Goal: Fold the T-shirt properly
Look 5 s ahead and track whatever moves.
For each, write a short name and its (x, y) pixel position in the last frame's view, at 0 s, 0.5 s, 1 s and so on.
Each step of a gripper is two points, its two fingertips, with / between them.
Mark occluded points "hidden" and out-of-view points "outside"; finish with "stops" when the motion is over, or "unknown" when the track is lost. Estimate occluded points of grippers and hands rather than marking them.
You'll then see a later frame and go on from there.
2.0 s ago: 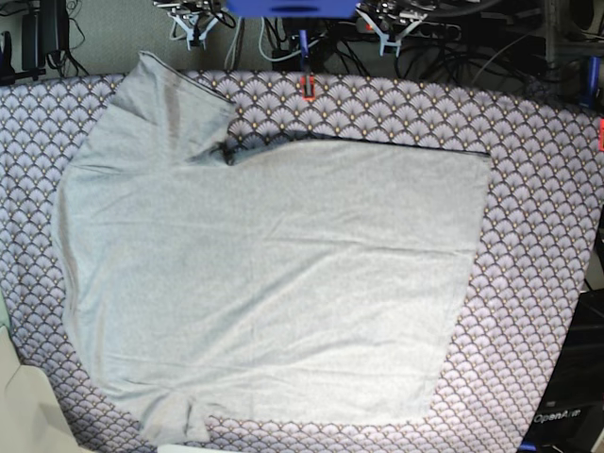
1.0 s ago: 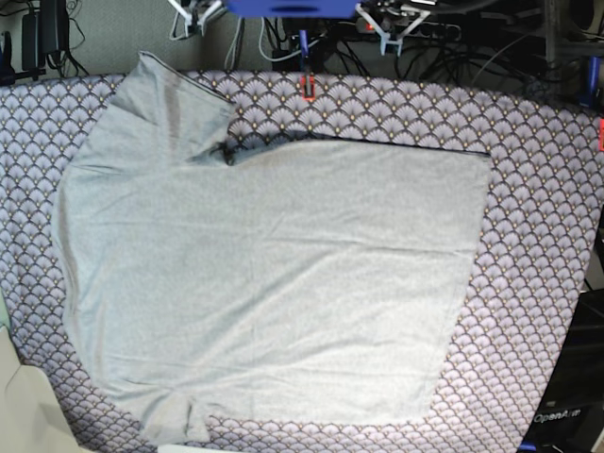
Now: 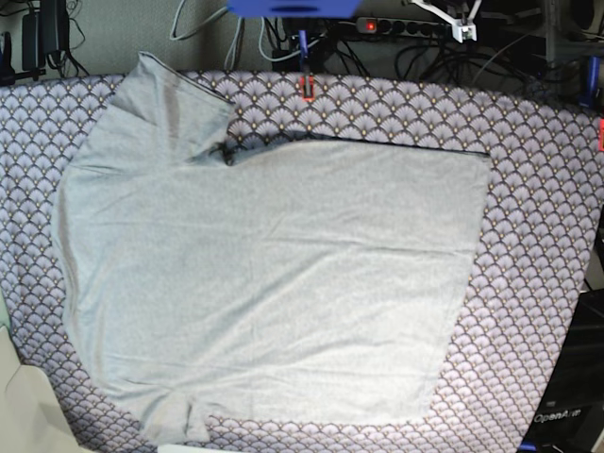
robot's left gripper: (420, 4)/(420, 4) (441, 20)/(441, 20) (503, 107)/(503, 107) (511, 97)/(511, 98) (499, 58)/(499, 58) (488, 37)/(488, 38) (409, 36)/(409, 36) (361, 15)/(361, 15) outside outside outside
robot's right gripper: outside outside outside (116, 8)/(114, 8) (116, 6)/(114, 6) (116, 11)/(114, 11) (117, 19)/(115, 19) (119, 23)/(116, 23) (121, 20)/(119, 20) stops

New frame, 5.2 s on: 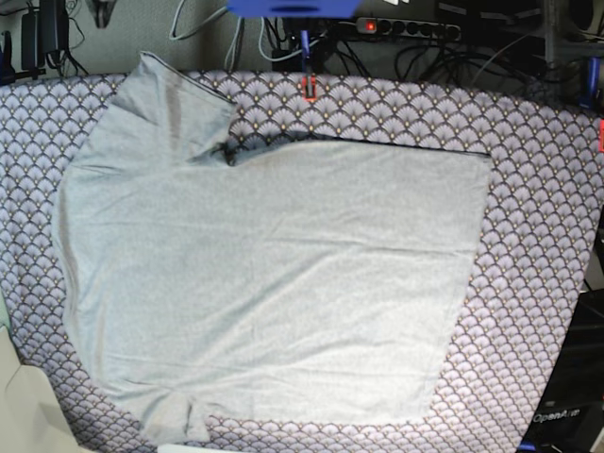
robot's left gripper: outside outside outside outside (476, 26)/(476, 26) (443, 41)/(443, 41) (420, 36)/(420, 36) (413, 20)/(413, 20) (424, 3)/(424, 3) (447, 57)/(447, 57) (448, 55)/(448, 55)

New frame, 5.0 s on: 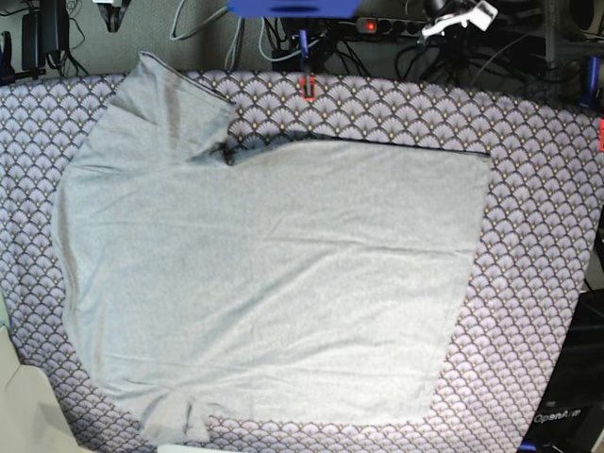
robot's left gripper: (448, 55)/(448, 55) (445, 53)/(445, 54) (433, 50)/(433, 51) (398, 51)/(398, 51) (425, 2)/(425, 2) (419, 6)/(419, 6) (416, 7)/(416, 7) (420, 6)/(420, 6) (425, 14)/(424, 14) (417, 13)/(415, 12) (408, 11)/(407, 11)
robot's right gripper: (130, 29)/(128, 29) (130, 30)/(128, 30) (129, 30)/(127, 30) (129, 29)/(127, 29) (129, 29)/(127, 29) (134, 28)/(132, 28) (147, 8)/(146, 7) (157, 28)/(156, 27) (163, 13)/(161, 13) stops

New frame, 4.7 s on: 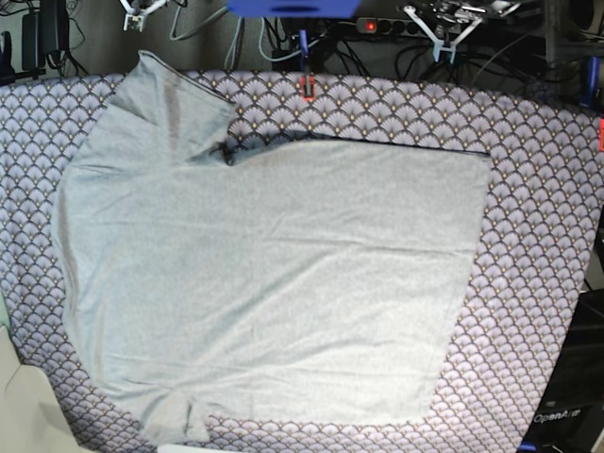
robot's left gripper: (418, 14)/(417, 13) (409, 11)/(408, 11) (409, 11)/(408, 11) (409, 14)/(408, 14) (407, 12)/(405, 12) (406, 11)/(406, 11) (406, 11)/(406, 11) (402, 9)/(402, 9) (400, 9)/(400, 9) (399, 8)/(399, 8) (390, 0)/(390, 0)

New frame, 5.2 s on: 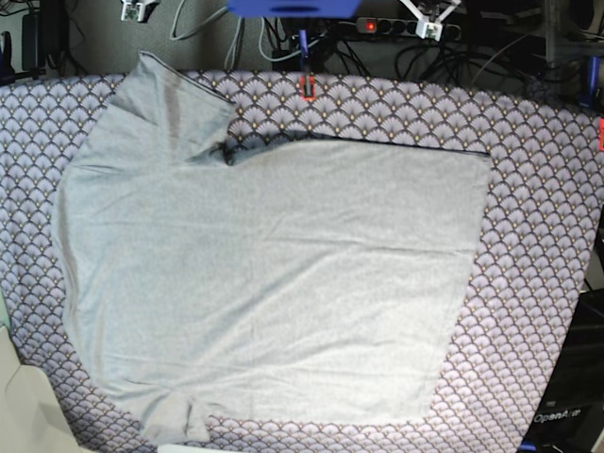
robot's left gripper: (390, 3)/(390, 3) outside outside outside outside outside outside outside (517, 10)/(517, 10) (453, 61)/(453, 61) (416, 19)/(416, 19)
robot's right gripper: (157, 22)/(155, 22) (148, 76)/(147, 76) (150, 87)/(148, 87) (160, 30)/(158, 30) outside outside outside outside outside outside outside

